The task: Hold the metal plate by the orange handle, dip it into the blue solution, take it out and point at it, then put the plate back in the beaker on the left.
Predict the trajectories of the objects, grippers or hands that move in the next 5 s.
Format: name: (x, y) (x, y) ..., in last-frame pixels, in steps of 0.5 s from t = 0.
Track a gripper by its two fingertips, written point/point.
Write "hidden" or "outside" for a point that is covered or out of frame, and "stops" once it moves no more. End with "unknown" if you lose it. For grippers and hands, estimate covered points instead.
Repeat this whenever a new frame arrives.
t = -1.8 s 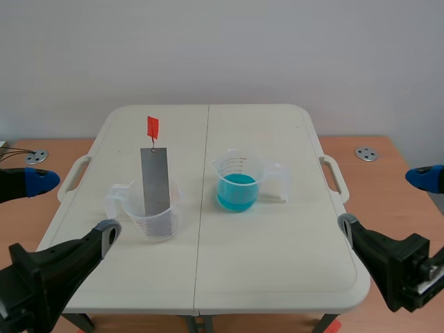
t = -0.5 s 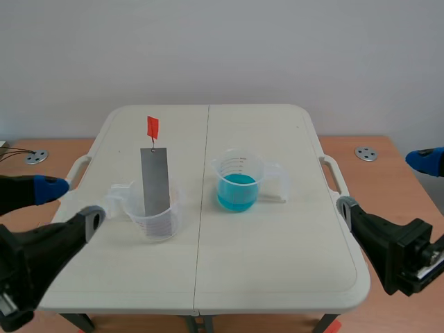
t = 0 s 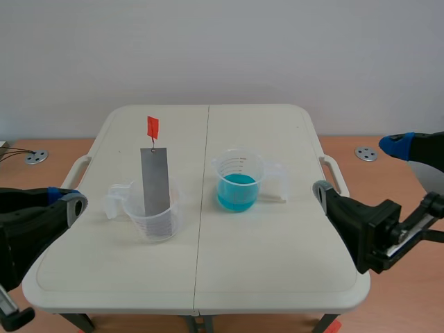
metal plate with orange handle: (156, 187) (156, 187) (156, 187) (156, 187) (156, 187) (156, 187) (156, 187) (156, 187) (156, 187) (151, 187) (146, 188)
robot's left gripper: (78, 202)/(78, 202) outside outside outside stops
robot's right gripper: (328, 183)/(390, 147) (286, 168)/(341, 135) (241, 149)/(293, 124) (200, 145)/(248, 122) (163, 138)/(210, 119) (133, 127)/(181, 109) (122, 135)/(170, 118) (123, 136)/(161, 122) (133, 135)/(154, 126) (144, 131)/(145, 130) (134, 131)/(135, 131)

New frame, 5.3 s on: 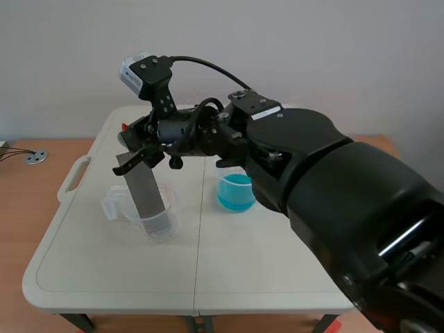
metal plate with orange handle: (144, 188) (139, 184) (139, 171) (142, 144) (172, 106) (207, 91) (238, 88) (244, 76) (245, 77) (248, 83) (250, 86)
robot's left gripper: outside outside outside outside outside outside (82, 201)/(82, 201) (154, 150)/(154, 150) (179, 136)/(179, 136) (196, 140)/(196, 140) (206, 143)/(206, 143)
robot's right gripper: (125, 136)/(126, 135) (117, 133)/(118, 132) (128, 116)/(129, 115) (129, 85)/(131, 83) (145, 32)/(146, 31) (215, 22)/(216, 21) (246, 19)/(247, 18) (251, 4)/(252, 2) (250, 5)/(252, 3) (253, 18)/(254, 17) (253, 18)/(254, 17)

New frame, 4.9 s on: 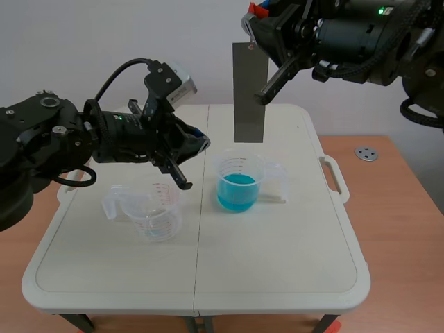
metal plate with orange handle: (250, 87) (248, 86) (246, 88) (249, 94) (245, 109) (243, 130) (242, 154) (243, 160) stops
robot's left gripper: (204, 143)/(204, 143) (196, 138)/(196, 138) (60, 131)/(60, 131) outside outside outside stops
robot's right gripper: (253, 18)/(254, 17) (253, 18)/(254, 17) (251, 13)/(252, 12) (254, 30)/(255, 29) (249, 53)/(250, 52) (248, 75)/(249, 74) (244, 106)/(245, 105) (247, 118)/(248, 117) (248, 124)/(249, 123) stops

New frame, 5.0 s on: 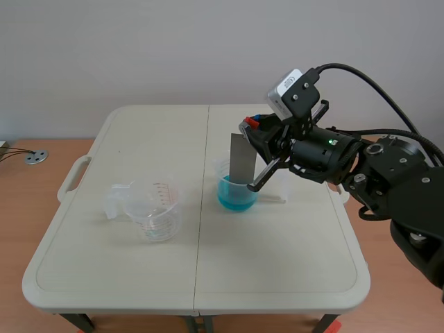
metal plate with orange handle: (243, 163) (243, 162) (242, 155) (240, 130) (236, 105) (241, 81) (241, 73) stops
robot's left gripper: outside outside outside outside outside outside (41, 154)/(41, 154) (154, 144)/(154, 144) (187, 136)/(187, 136) (196, 132)/(196, 132) (163, 136)/(163, 136)
robot's right gripper: (248, 125)/(249, 124) (247, 124)/(248, 123) (249, 110)/(250, 110) (248, 82)/(249, 81) (243, 51)/(244, 49) (248, 18)/(249, 16) (247, 4)/(248, 3) outside stops

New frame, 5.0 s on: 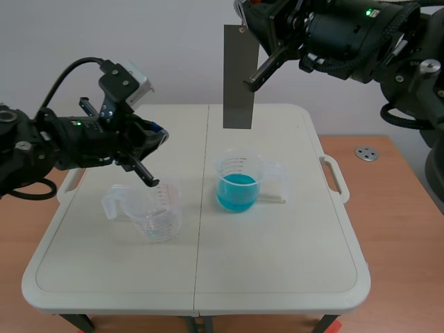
metal plate with orange handle: (240, 70) (240, 70) (240, 70) (234, 67) (196, 62) (147, 81) (121, 99) (127, 115) (136, 142) (144, 170) (152, 185)
robot's left gripper: (163, 136)/(163, 136) (26, 160)/(26, 160) outside outside outside outside outside outside outside outside outside
robot's right gripper: outside outside outside outside outside (129, 3)/(130, 2) (97, 22)/(98, 20) (104, 36)/(105, 35) (119, 86)/(120, 84) (134, 118)/(135, 117) (145, 135)/(146, 134)

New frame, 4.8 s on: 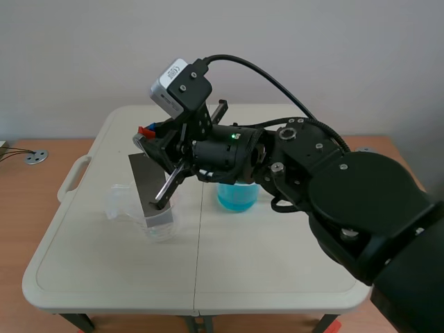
metal plate with orange handle: (151, 185) (153, 185) (154, 189) (143, 188) stops
robot's left gripper: outside outside outside outside outside outside outside outside/(45, 168) (56, 124)/(104, 161) (64, 133)/(113, 167) (64, 133)/(113, 167)
robot's right gripper: (144, 135)/(145, 134) (151, 134)/(152, 134) (153, 147)/(154, 147) (149, 152)/(159, 146) (138, 141)/(182, 120) (160, 136)/(209, 112) (225, 124)/(273, 97) (277, 143)/(331, 107) (305, 159)/(363, 122) (299, 166)/(358, 130) (299, 166)/(358, 129)

